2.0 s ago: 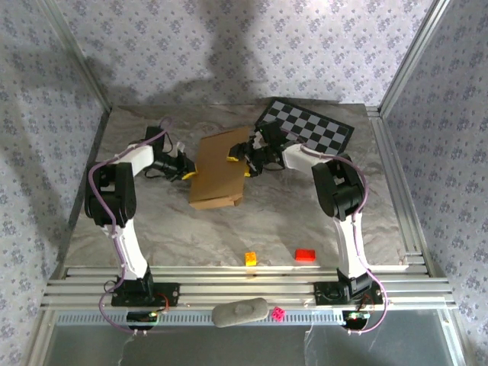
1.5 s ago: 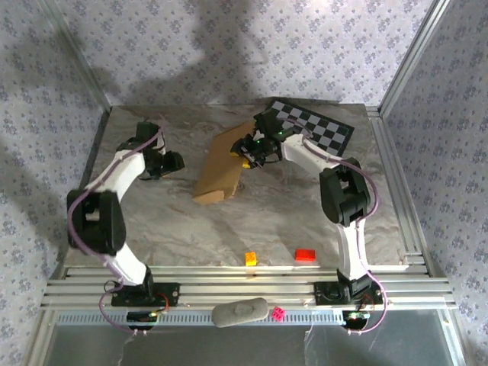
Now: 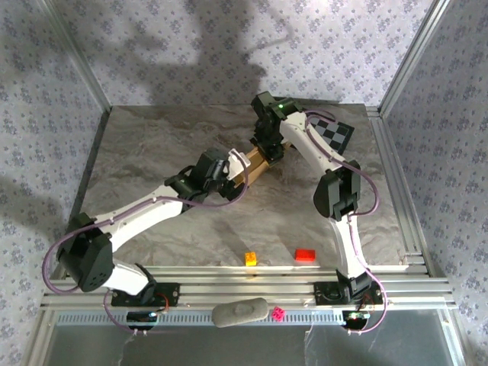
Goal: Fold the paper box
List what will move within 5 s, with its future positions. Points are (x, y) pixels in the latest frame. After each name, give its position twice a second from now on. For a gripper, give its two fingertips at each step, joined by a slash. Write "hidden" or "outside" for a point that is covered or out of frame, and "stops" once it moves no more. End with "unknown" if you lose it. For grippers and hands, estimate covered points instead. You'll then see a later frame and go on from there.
robot's left gripper: (225, 160)/(244, 182) (225, 159)/(237, 172) (225, 159)/(236, 171) (225, 160)/(234, 171) (223, 159)/(232, 170) (221, 159)/(230, 171) (220, 159)/(229, 170) (218, 159)/(227, 170) (217, 158)/(228, 170) (216, 157)/(227, 171) (212, 152)/(227, 169)
robot's right gripper: (259, 151)/(268, 163) (254, 146)/(265, 162) (259, 124)/(280, 136) (300, 110)/(310, 109) (278, 124)/(286, 117) (278, 124)/(286, 116) (279, 124)/(283, 119) (278, 121)/(278, 121) (279, 123)/(280, 122) (281, 124)/(281, 124) (279, 133)/(280, 133)

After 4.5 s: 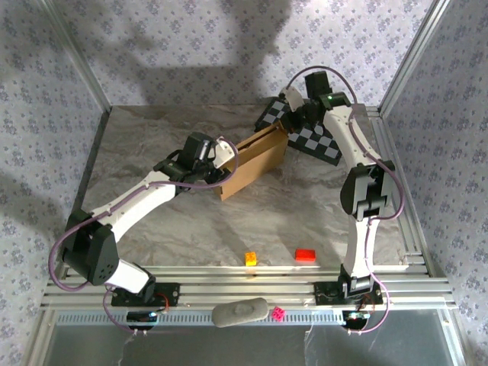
brown cardboard box: (252, 161) (246, 165) (240, 170) (239, 173) (238, 175) stops
robot's left gripper: (216, 157)/(227, 171) (212, 152)/(227, 169) (216, 154)/(227, 167) (228, 156)/(240, 176) (231, 163)/(239, 178) (230, 164)/(238, 178) (230, 164)/(238, 178) (230, 164)/(237, 178) (229, 162)/(237, 179) (212, 144)/(230, 161) (178, 177)/(196, 184)
robot's right gripper: (281, 124)/(281, 124) (280, 133)/(280, 133) (276, 141)/(276, 141) (275, 142)/(275, 142) (274, 143)/(274, 143) (274, 154)/(280, 151) (273, 149)/(275, 148) stops

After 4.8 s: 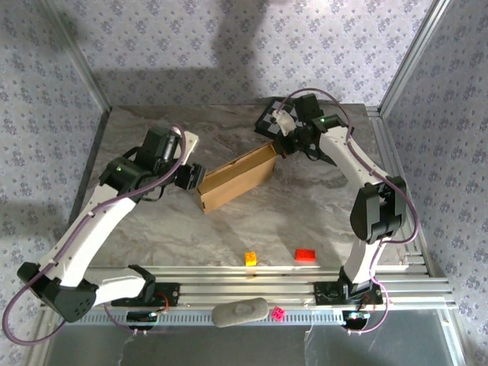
robot's left gripper: (182, 163)/(200, 171) (177, 183)/(192, 189) (181, 185)/(193, 189) (188, 185)/(188, 185) (185, 176)/(185, 176) (187, 175)/(187, 175) (188, 175)/(188, 175) (185, 177)/(191, 172) (184, 180)/(192, 174) (185, 180)/(191, 177) (188, 179)/(189, 178)

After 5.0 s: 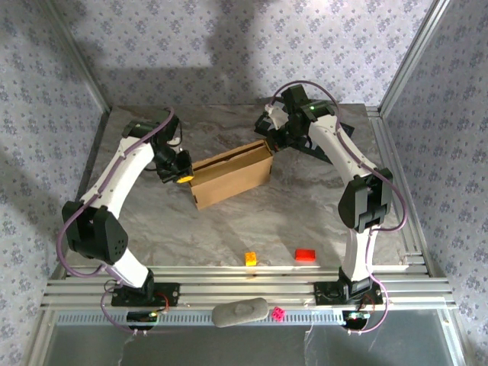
robot's left gripper: (188, 179)/(189, 178) (188, 179)/(188, 179) (188, 180)/(188, 180) (189, 185)/(189, 185) (184, 187)/(194, 182) (175, 177)/(184, 164) (182, 184)/(188, 173) (184, 183)/(188, 175) (186, 185)/(189, 179) stops

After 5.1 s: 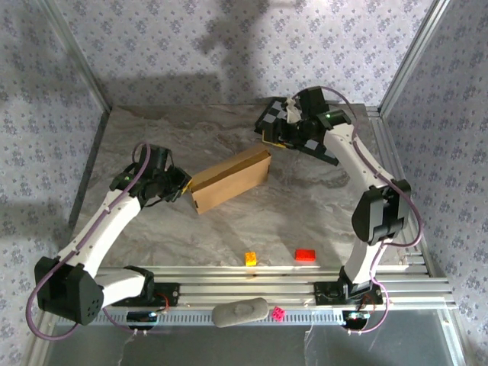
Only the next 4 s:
brown cardboard box: (230, 178) (230, 178) (229, 178) (234, 179) (241, 177) stops
robot's left gripper: (187, 185)/(189, 182) (187, 185)/(189, 182) (188, 184)/(188, 184) (189, 189)/(191, 187) (215, 196)/(217, 196) (210, 213)/(217, 211) (158, 185)/(184, 170) (115, 207)/(145, 196) (121, 210)/(148, 201)
robot's right gripper: (264, 139)/(272, 143) (265, 151)/(272, 156) (266, 154)/(271, 158) (266, 155)/(271, 157) (285, 158)/(289, 161) (286, 178)/(292, 181) (307, 143)/(333, 150) (339, 174)/(367, 183) (325, 178)/(350, 180)

